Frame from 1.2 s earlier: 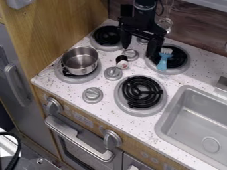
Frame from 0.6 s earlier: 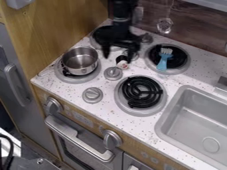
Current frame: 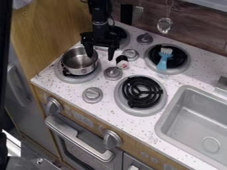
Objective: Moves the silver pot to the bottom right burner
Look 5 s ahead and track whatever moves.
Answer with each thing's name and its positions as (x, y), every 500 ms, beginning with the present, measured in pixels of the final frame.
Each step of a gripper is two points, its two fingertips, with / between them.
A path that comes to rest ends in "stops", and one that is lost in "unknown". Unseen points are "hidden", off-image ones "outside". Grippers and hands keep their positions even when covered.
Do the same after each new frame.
silver pot: (79, 61) (81, 61) (83, 56) (109, 57) (129, 76) (140, 87) (144, 89) stops
black robot gripper: (90, 57)/(110, 60) (95, 64)/(107, 66) (99, 60)/(103, 62) (128, 61)/(132, 63) (148, 79)/(152, 81) (158, 91)/(163, 92) (158, 87)/(169, 88) (156, 76)/(178, 79) (151, 69)/(177, 75) (140, 64)/(165, 75) (135, 61)/(159, 74)

